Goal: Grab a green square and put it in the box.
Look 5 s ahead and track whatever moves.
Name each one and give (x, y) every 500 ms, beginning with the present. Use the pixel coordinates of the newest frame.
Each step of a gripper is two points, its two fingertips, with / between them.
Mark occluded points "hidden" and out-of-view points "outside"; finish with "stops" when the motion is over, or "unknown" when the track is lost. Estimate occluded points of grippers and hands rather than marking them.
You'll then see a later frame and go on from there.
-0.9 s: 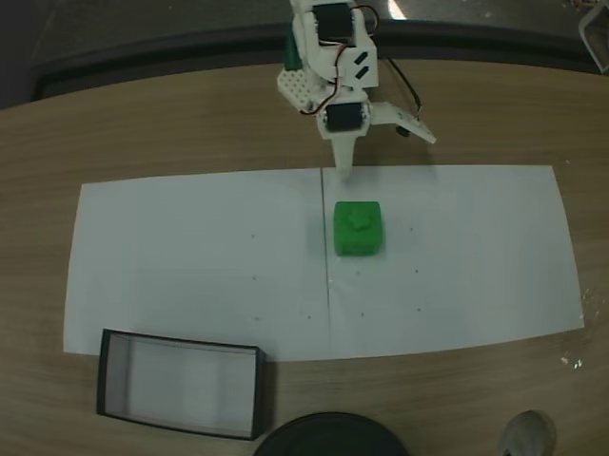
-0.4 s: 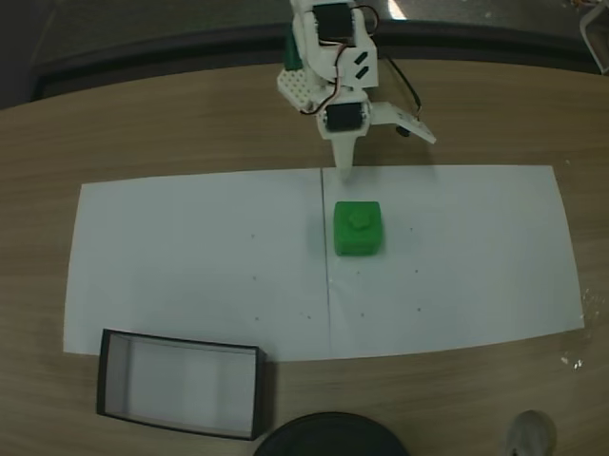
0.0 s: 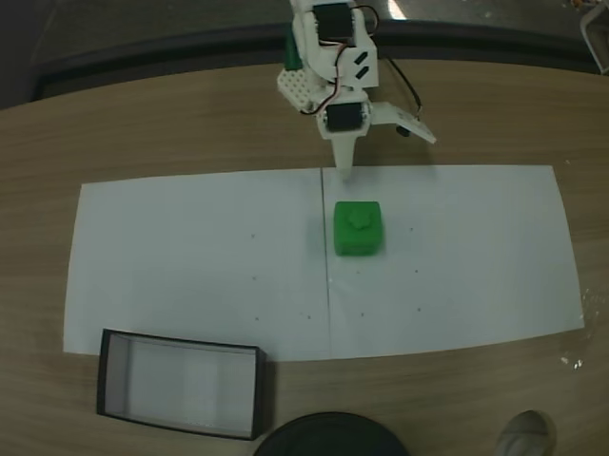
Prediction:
green cube: (358, 228) (358, 228) (358, 228) (358, 228) (358, 228) (356, 228) (328, 254) (231, 330) (176, 381) (181, 388) (181, 390)
white robot gripper: (344, 180)/(344, 176) (351, 180)/(350, 176) (351, 182)/(350, 178) (370, 212)/(369, 201) (369, 246)/(368, 208) (363, 254)/(361, 209) (331, 277)/(331, 234) (225, 349)/(237, 310) (156, 396)/(179, 356) (193, 345)/(217, 311) (259, 259)/(278, 241)

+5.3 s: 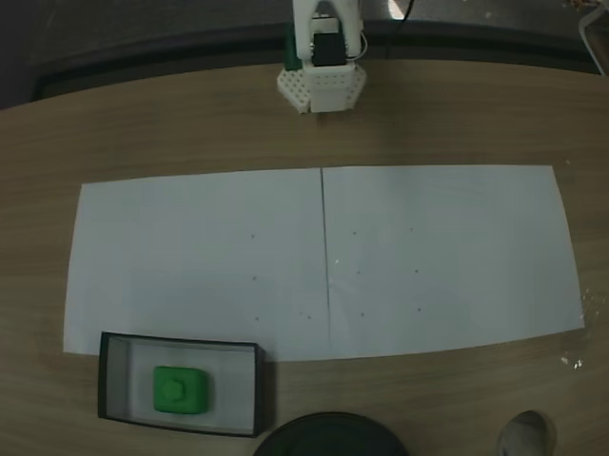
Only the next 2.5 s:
white robot gripper: outside (342, 72)/(340, 66) (344, 129)/(343, 123) (339, 151)/(338, 145) (334, 172)/(334, 167) (329, 194)/(329, 189)

